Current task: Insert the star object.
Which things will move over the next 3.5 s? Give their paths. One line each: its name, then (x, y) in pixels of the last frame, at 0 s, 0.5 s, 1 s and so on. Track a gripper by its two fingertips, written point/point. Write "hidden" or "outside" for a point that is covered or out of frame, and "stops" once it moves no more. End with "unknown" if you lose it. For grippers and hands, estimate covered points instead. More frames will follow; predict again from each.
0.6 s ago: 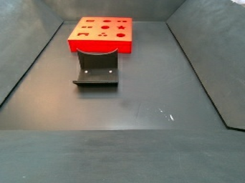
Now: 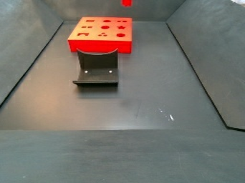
red star peg: (127, 2) (122, 5) (118, 9) (118, 12) (120, 15) (121, 15) (123, 18) (126, 22)
robot gripper: outside outside (111, 3)/(121, 4) (112, 5)/(122, 7) (114, 8)/(124, 10) (115, 9)/(126, 10) (117, 13)/(127, 14) (120, 17)/(130, 18)

